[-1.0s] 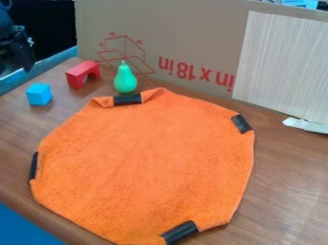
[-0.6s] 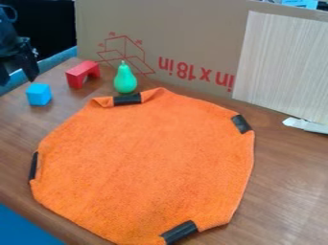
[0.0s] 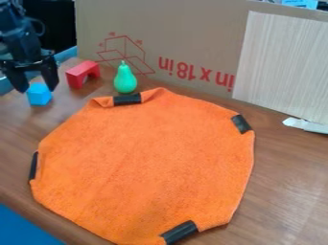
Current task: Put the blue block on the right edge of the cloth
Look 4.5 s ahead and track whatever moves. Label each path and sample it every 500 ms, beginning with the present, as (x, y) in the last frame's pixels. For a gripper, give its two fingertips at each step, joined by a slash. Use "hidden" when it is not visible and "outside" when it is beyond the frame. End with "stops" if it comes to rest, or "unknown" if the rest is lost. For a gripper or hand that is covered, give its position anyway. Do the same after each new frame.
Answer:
blue block: (39, 95) (41, 93) (41, 94) (41, 95) (55, 92) (92, 96) (143, 108) (181, 115) (201, 125) (199, 124)
black robot gripper: (23, 92)/(52, 91) (28, 91)/(57, 90) (30, 96)/(55, 95) (31, 101)/(54, 99) (45, 99)/(67, 97) (82, 105)/(104, 103) (132, 116)/(155, 115) (170, 122)/(193, 122) (186, 126)/(215, 127) (170, 124)/(204, 124)

